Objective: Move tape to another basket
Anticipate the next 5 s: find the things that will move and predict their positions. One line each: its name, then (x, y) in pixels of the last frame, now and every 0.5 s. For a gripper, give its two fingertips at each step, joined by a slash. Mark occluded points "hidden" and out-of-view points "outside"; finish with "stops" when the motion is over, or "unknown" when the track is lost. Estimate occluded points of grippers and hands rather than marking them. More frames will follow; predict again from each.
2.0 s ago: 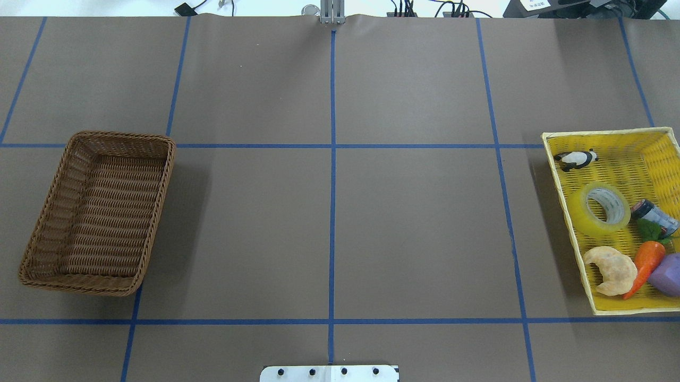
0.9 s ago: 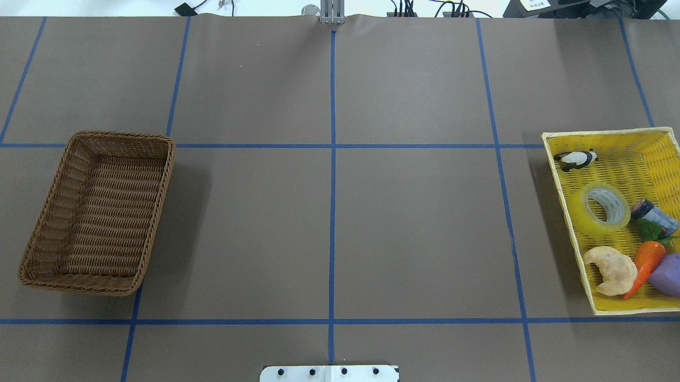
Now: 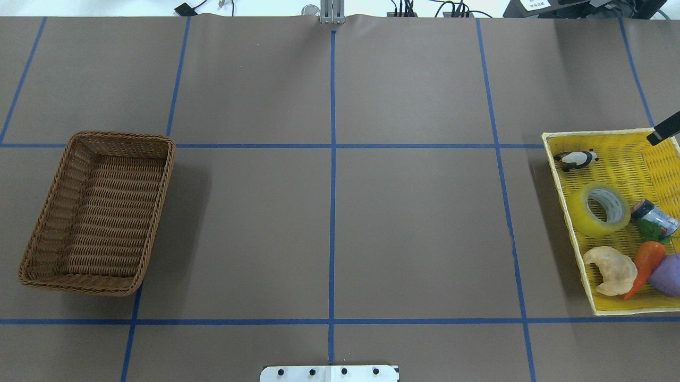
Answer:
yellow tape roll: (599, 209) (599, 209) (599, 209) (599, 209) (599, 204) (596, 180) (581, 130) (513, 93) (424, 78) (355, 77) (297, 77)
robot's left gripper: outside outside outside outside outside outside outside outside outside outside (69, 41)/(89, 51)
robot's right gripper: (651, 142)/outside (625, 172)/(654, 153) (612, 194)/(638, 174) (605, 205)/(626, 187) (601, 195)/(609, 187) (612, 173)/(617, 167) (602, 126)/(609, 122) (531, 86)/(538, 84) (439, 78)/(448, 77) (362, 83)/(371, 83) (313, 80)/(323, 81)

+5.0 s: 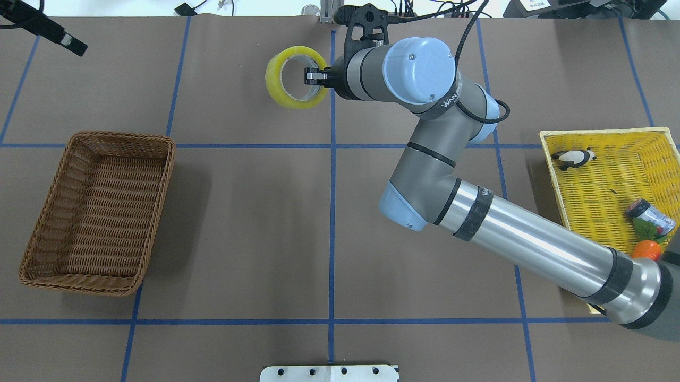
yellow tape roll: (297, 77) (286, 77) (277, 77) (267, 80) (251, 87) (247, 89) (247, 91) (245, 92) (242, 92) (224, 97) (196, 105)
robot's left gripper: (64, 40)/(84, 51) (119, 44)/(142, 51) (164, 46)/(190, 49) (196, 52)/(221, 53) (211, 59)/(236, 61) (219, 68)/(243, 70) (233, 76)/(248, 78) (230, 77)/(245, 79) (226, 78)/(241, 79) (214, 83)/(229, 83) (180, 95)/(192, 92)
robot's right gripper: (315, 80)/(324, 81) (300, 80)/(309, 80) (296, 80)/(306, 80) (290, 82)/(300, 83) (272, 89)/(282, 89) (268, 90)/(278, 90) (266, 91)/(286, 91) (272, 109)/(315, 108) (325, 79)/(365, 81) (434, 29)/(475, 27) (559, 34)/(598, 27)

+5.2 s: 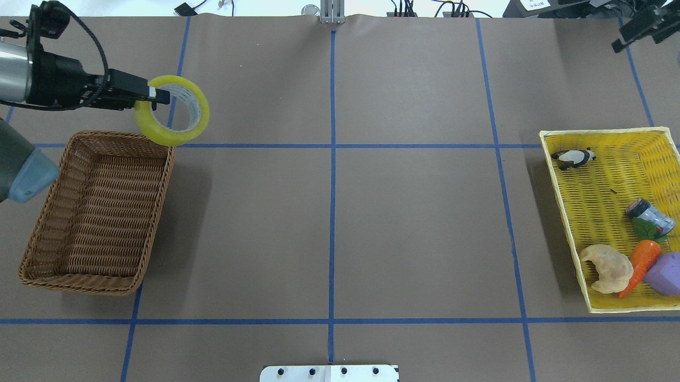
yellow tape roll: (172, 110) (126, 137) (102, 157) (91, 162) (99, 165) (103, 172) stops
robot's left gripper: (156, 103)/(168, 98) (112, 130)/(122, 122) (84, 156)/(92, 149) (78, 156)/(86, 149) (75, 152)/(85, 144) (72, 152)/(85, 142) (66, 130)/(80, 123) (15, 77)/(39, 82) outside outside outside
robot's right gripper: (613, 50)/(650, 42) outside outside outside outside outside outside outside outside outside outside

